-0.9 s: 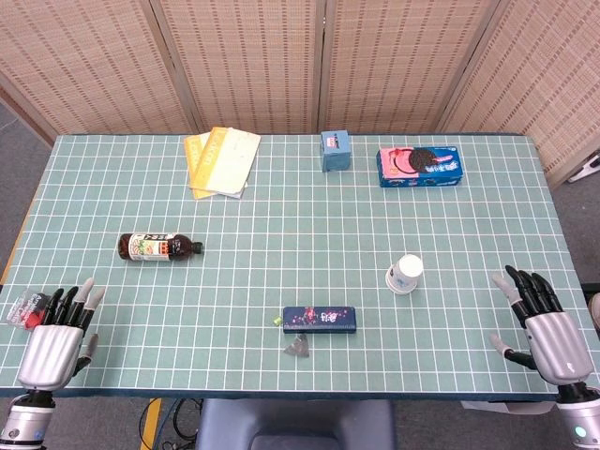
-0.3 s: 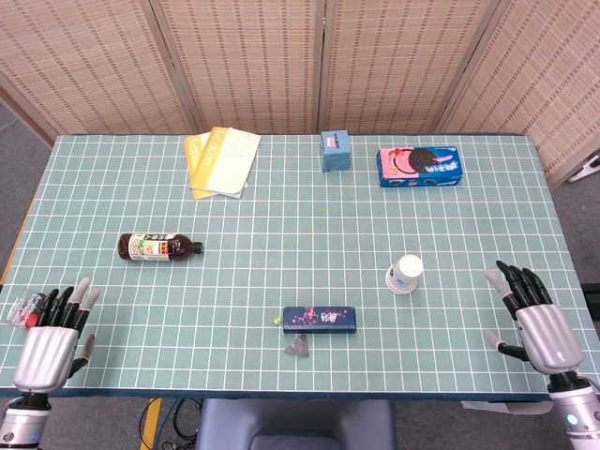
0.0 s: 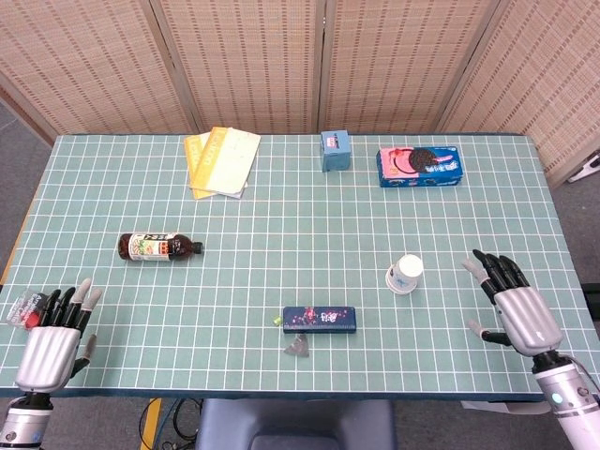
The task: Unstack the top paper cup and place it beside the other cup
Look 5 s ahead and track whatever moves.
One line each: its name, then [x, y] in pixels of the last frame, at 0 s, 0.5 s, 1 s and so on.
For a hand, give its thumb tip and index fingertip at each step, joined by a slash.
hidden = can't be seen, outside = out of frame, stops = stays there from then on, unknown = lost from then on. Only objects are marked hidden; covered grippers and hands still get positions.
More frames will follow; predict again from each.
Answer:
white paper cup with blue print: [405, 273] [405, 273] [405, 273] [405, 273] [405, 273] [405, 273] [405, 273] [403, 272] [404, 267] [427, 259] [454, 269]
right hand: [469, 322]/[463, 262] [448, 297]/[439, 244] [435, 289]/[424, 243] [427, 286]/[416, 244] [423, 285]/[413, 245] [420, 284]/[409, 248] [417, 281]/[407, 250] [413, 278]/[405, 249] [415, 275]/[408, 245] [438, 270]/[433, 238] [465, 280]/[461, 249]

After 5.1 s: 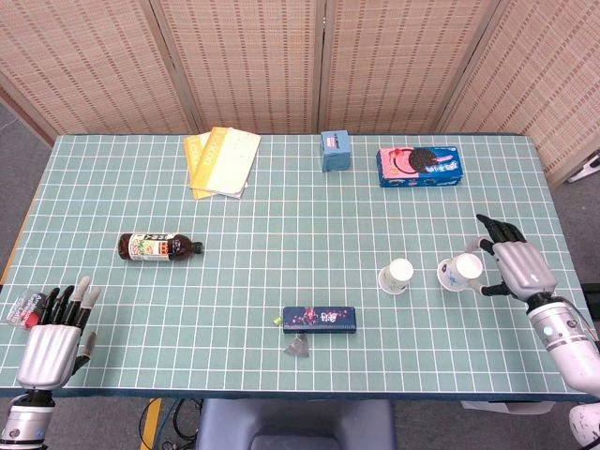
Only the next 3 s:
white paper cup with blue print: [458, 272] [447, 275] [444, 274] stops
right hand: [470, 282]/[466, 251] [457, 283]/[454, 254] [454, 282]/[450, 254] [451, 280]/[446, 254] [451, 281]/[445, 241] [454, 284]/[448, 229] [485, 313]/[485, 252]

